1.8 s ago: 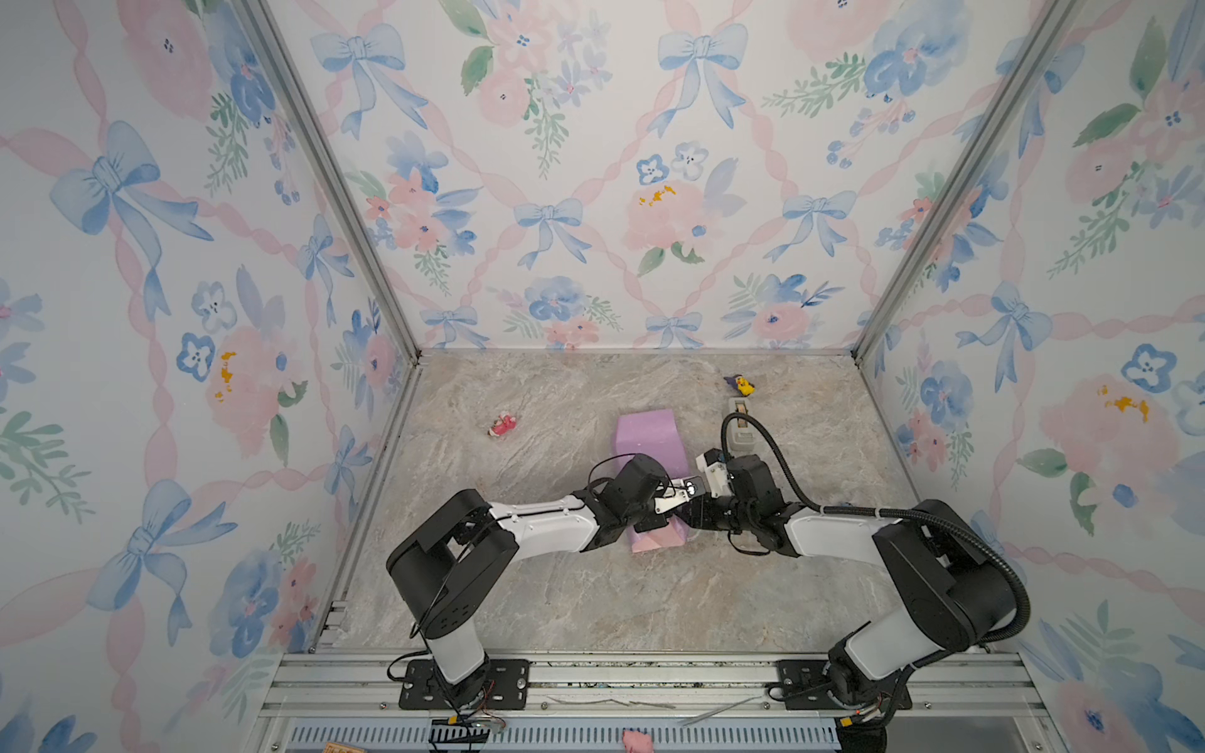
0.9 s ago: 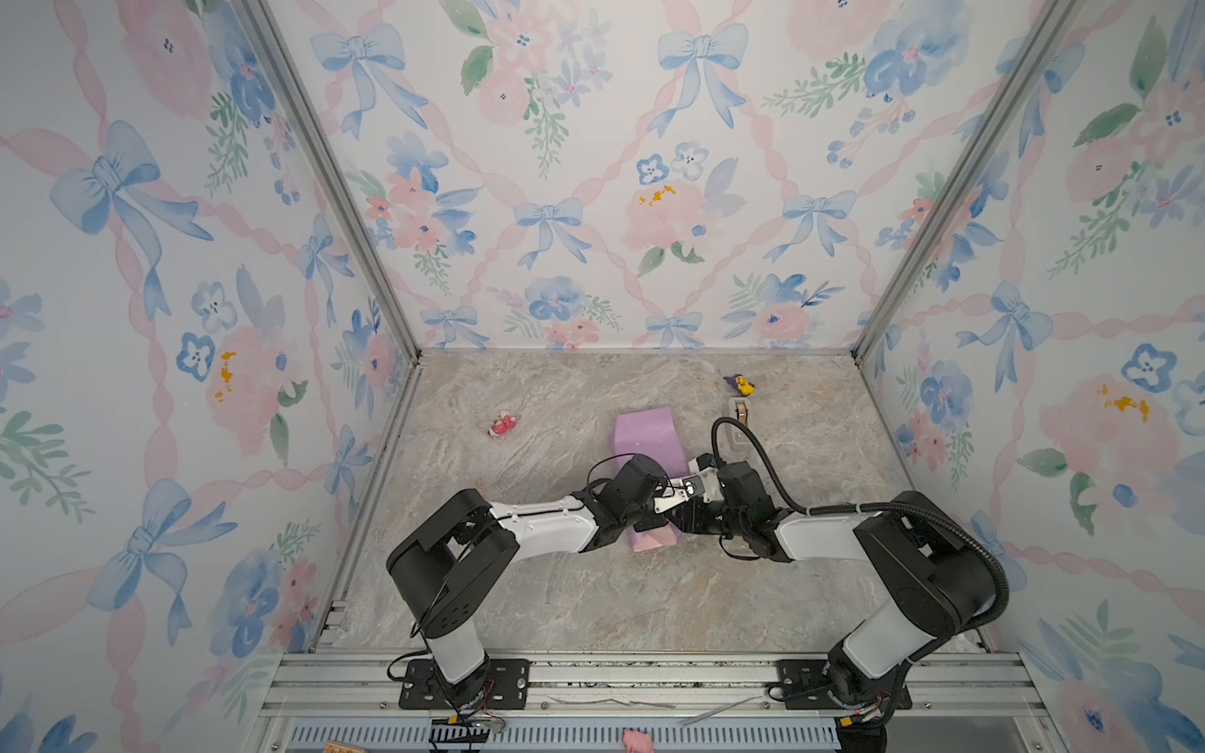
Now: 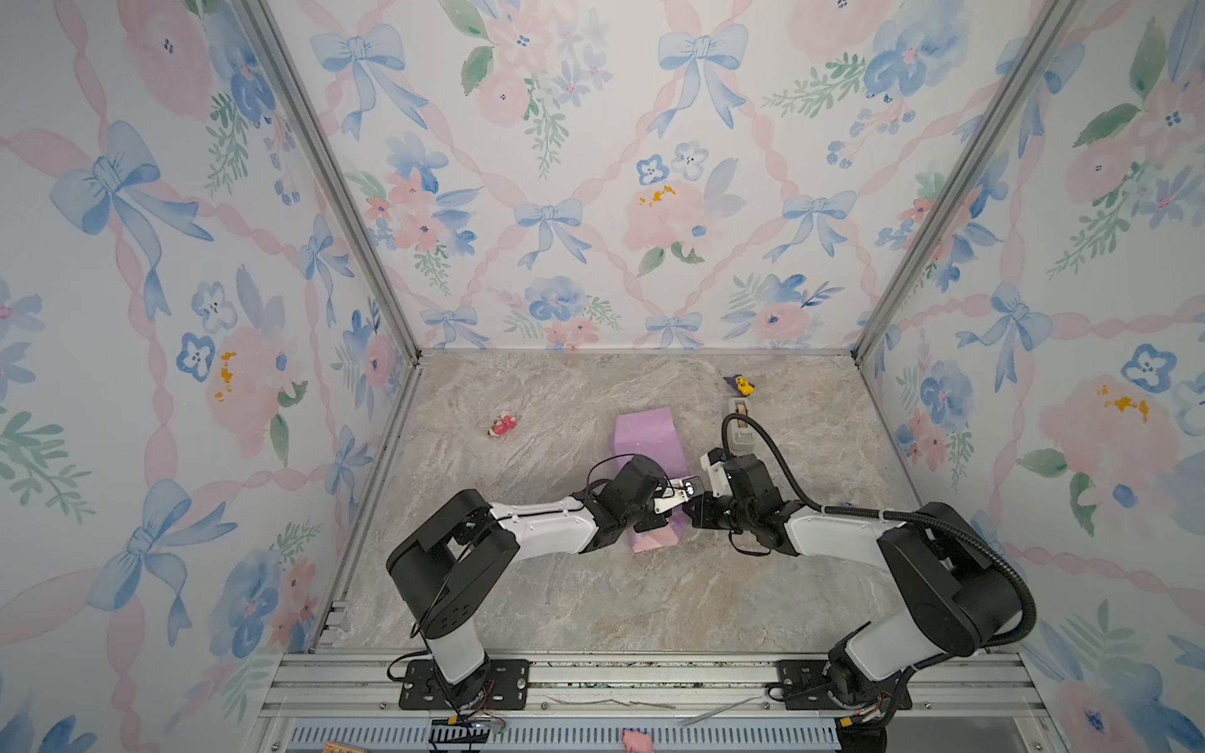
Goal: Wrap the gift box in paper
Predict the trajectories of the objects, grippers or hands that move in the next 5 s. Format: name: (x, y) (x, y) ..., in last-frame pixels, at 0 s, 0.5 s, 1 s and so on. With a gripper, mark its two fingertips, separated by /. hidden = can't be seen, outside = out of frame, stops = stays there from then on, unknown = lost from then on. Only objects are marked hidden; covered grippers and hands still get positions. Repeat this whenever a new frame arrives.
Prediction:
robot's left gripper: (663, 482)/(668, 500) (663, 482)/(668, 499) (663, 482)/(668, 499) (663, 482)/(668, 499) (663, 482)/(668, 500) (662, 469)/(674, 494) (589, 454)/(616, 458) (613, 476)/(633, 476) (632, 462)/(653, 467) (622, 519)/(640, 529) (625, 512)/(640, 520)
robot's right gripper: (683, 507)/(684, 507) (678, 507)/(678, 507) (676, 525)/(676, 525) (690, 517)/(690, 517) (679, 508)/(680, 509) (689, 482)/(702, 484) (676, 448)/(694, 451) (679, 475)/(692, 478) (686, 479)/(705, 484) stops

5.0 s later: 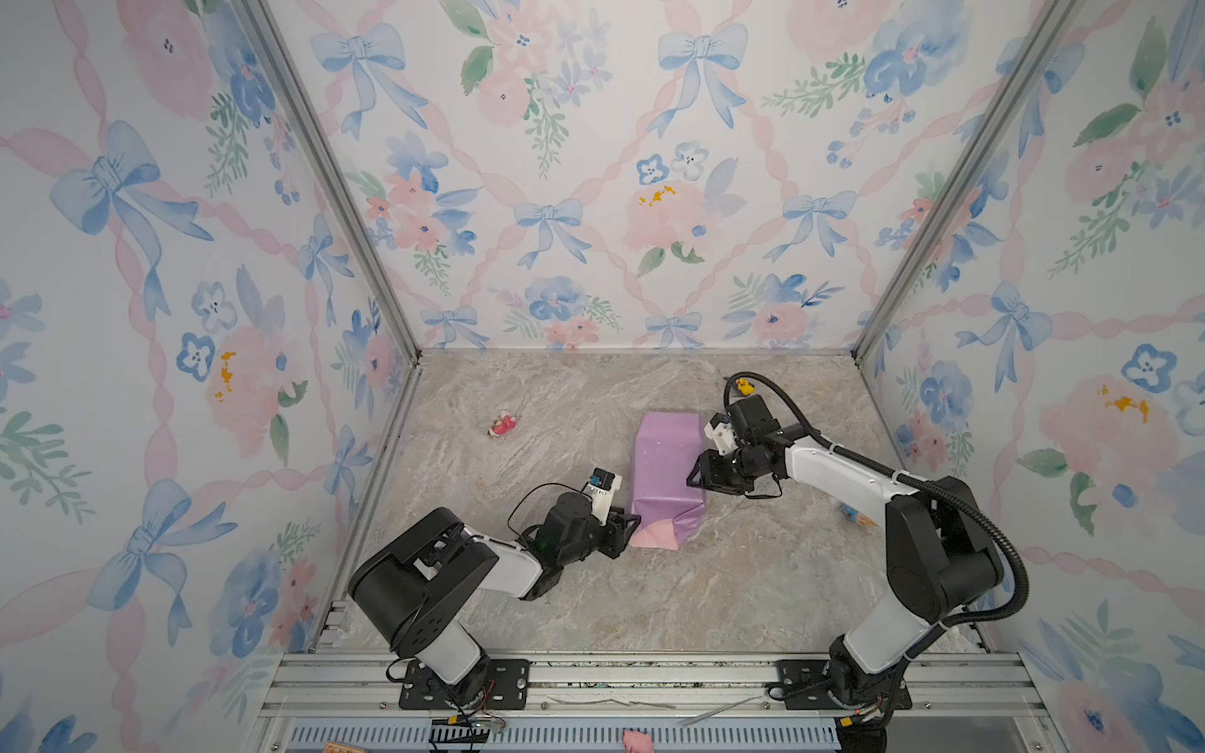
robot's left gripper: (625, 512)/(640, 520) (625, 511)/(637, 516) (635, 514)/(635, 514) (633, 513)/(633, 513) (619, 497)/(626, 499) (621, 520)/(621, 520) (647, 523)/(648, 523) (630, 518)/(634, 519) (615, 524)/(616, 524) (624, 534)/(624, 534) (628, 533)/(628, 533)
robot's right gripper: (688, 483)/(706, 486) (688, 483)/(705, 486) (687, 483)/(703, 485) (685, 482)/(702, 485) (685, 482)/(702, 485) (685, 482)/(702, 484) (685, 482)/(701, 484) (690, 486)/(708, 487) (676, 527)/(676, 527) (658, 533)/(658, 533) (657, 539)/(657, 539)

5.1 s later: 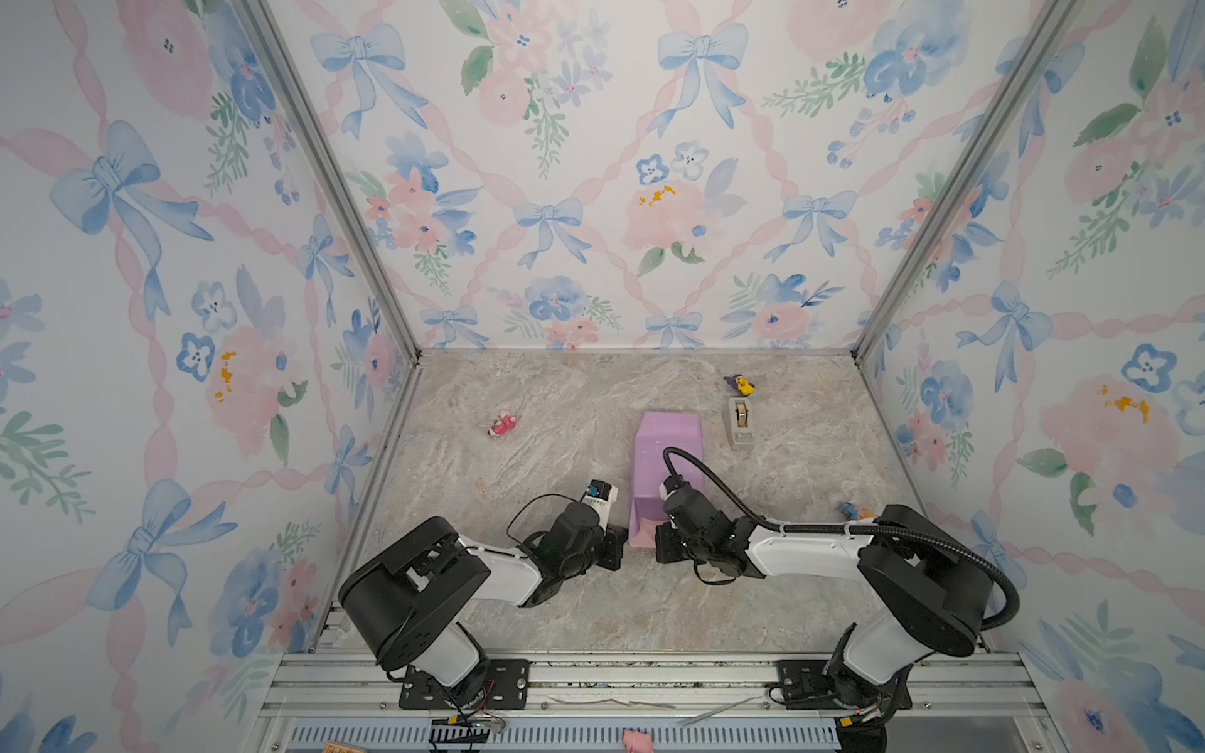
robot's left gripper: (628, 533)/(628, 533) (640, 526)/(640, 526) (648, 519)/(648, 519) (647, 517)/(647, 517) (634, 520)/(635, 520) (614, 512)/(614, 512) (641, 521)/(641, 521) (648, 518)/(648, 518) (648, 516)/(648, 516) (617, 516)/(640, 524) (622, 508)/(645, 512)
robot's right gripper: (656, 538)/(657, 538) (656, 538)/(657, 538) (658, 540)/(660, 539) (673, 506)/(691, 504) (696, 489)/(716, 491) (687, 489)/(703, 490) stops

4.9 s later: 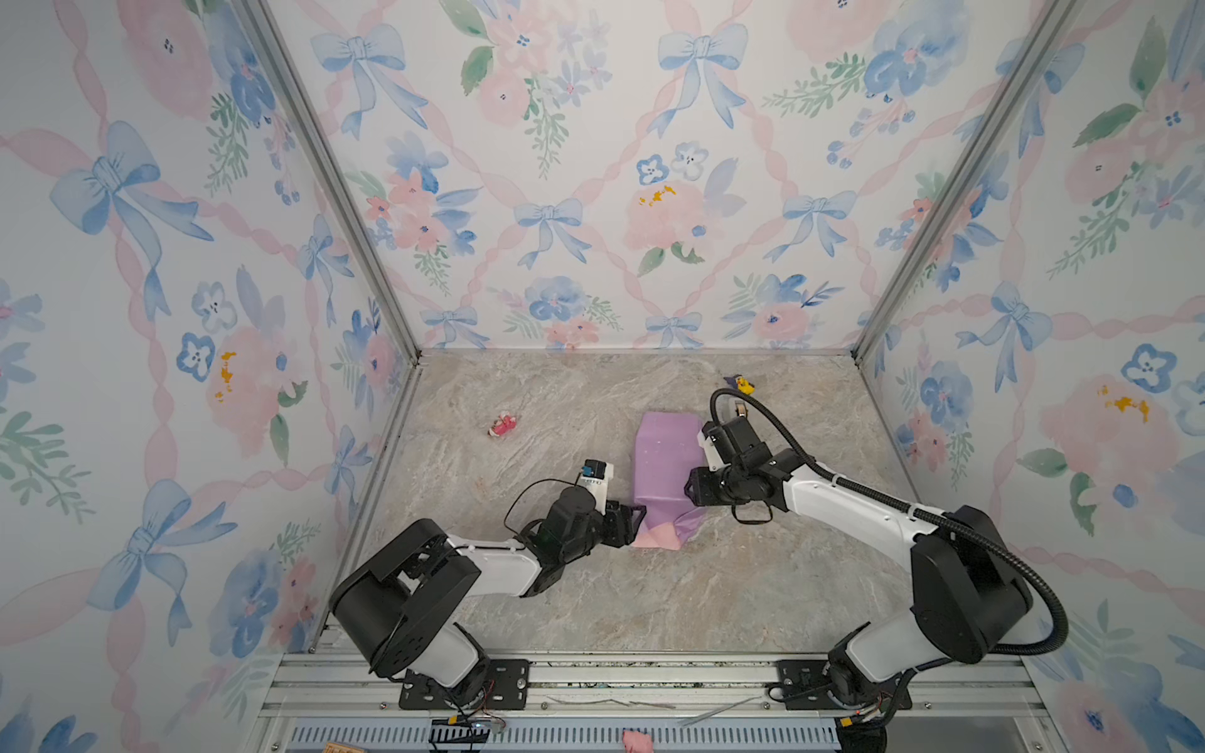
robot's left gripper: (620, 505)/(645, 510) (620, 516)/(638, 520) (634, 513)/(634, 513) (631, 511)/(639, 513) (636, 508)/(636, 508) (633, 514)/(633, 515) (631, 511)/(637, 512) (628, 511)/(635, 513) (624, 524)/(630, 525) (619, 521)/(627, 522) (608, 528)/(608, 528)

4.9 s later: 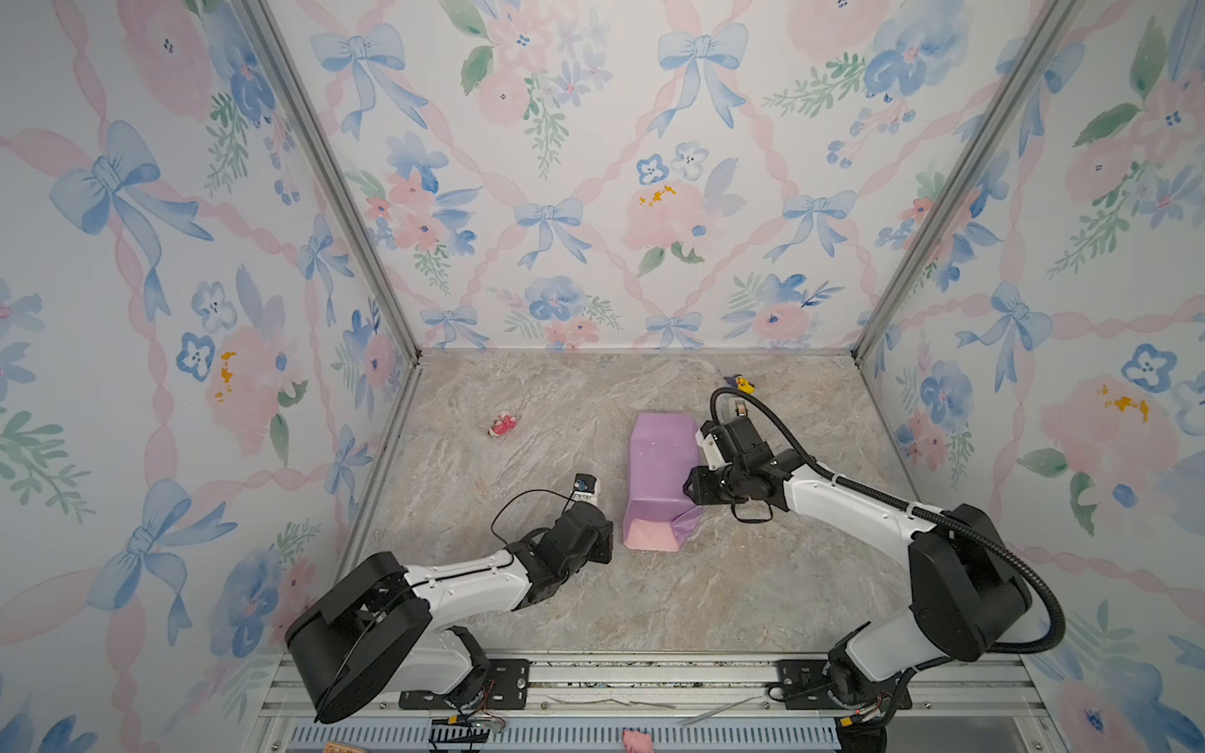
robot's left gripper: (603, 521)/(604, 522) (635, 524)/(635, 524) (649, 518)/(649, 518) (651, 518)/(652, 518) (648, 518)/(650, 519) (658, 517)/(661, 518) (667, 512)/(672, 515) (618, 464)/(641, 466) (634, 474)/(653, 474) (640, 517)/(661, 521) (642, 479)/(654, 483)
robot's right gripper: (685, 489)/(701, 489) (685, 489)/(700, 489) (685, 489)/(700, 489) (684, 489)/(701, 489) (697, 482)/(716, 484) (692, 493)/(710, 497) (694, 488)/(713, 492) (692, 469)/(711, 474) (681, 466)/(697, 470) (656, 461)/(670, 463) (688, 436)/(701, 439)

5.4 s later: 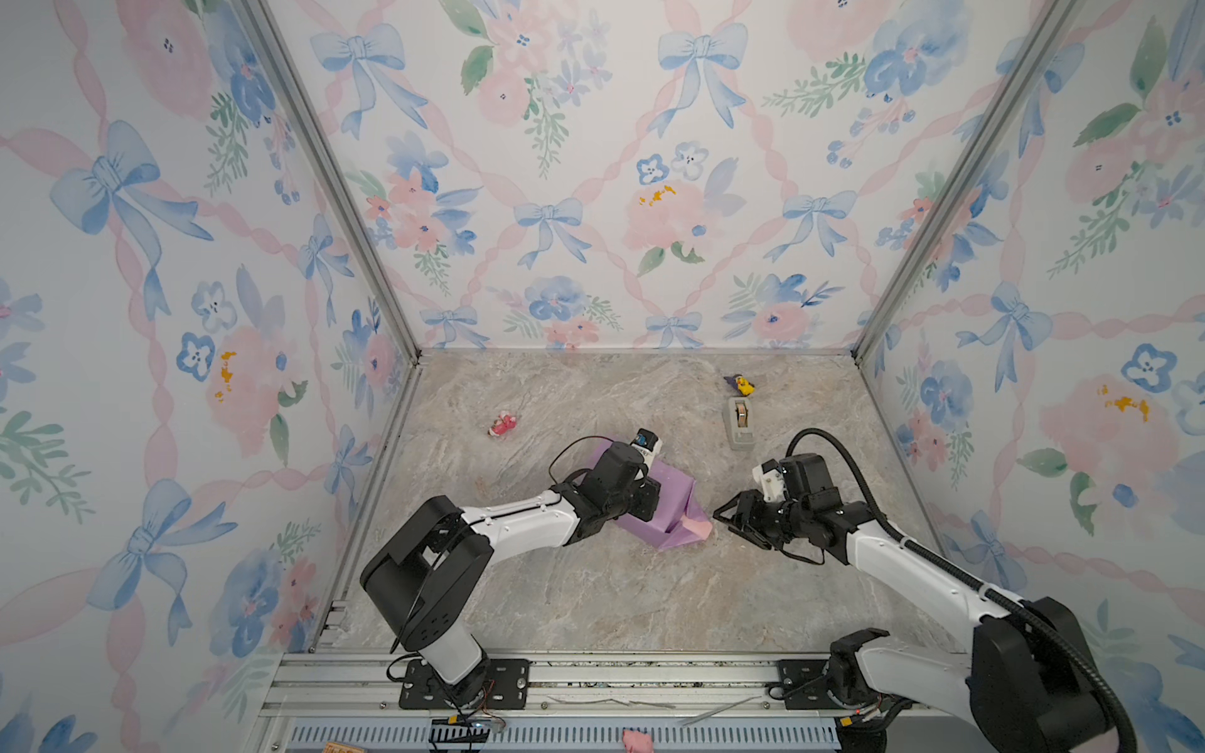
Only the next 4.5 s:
robot's right gripper: (714, 514)/(728, 526) (693, 542)/(707, 558) (685, 527)/(696, 544) (686, 513)/(696, 528) (698, 500)/(707, 513) (690, 502)/(698, 514) (706, 506)/(707, 506) (694, 508)/(695, 508) (685, 509)/(685, 509) (679, 517)/(680, 517)

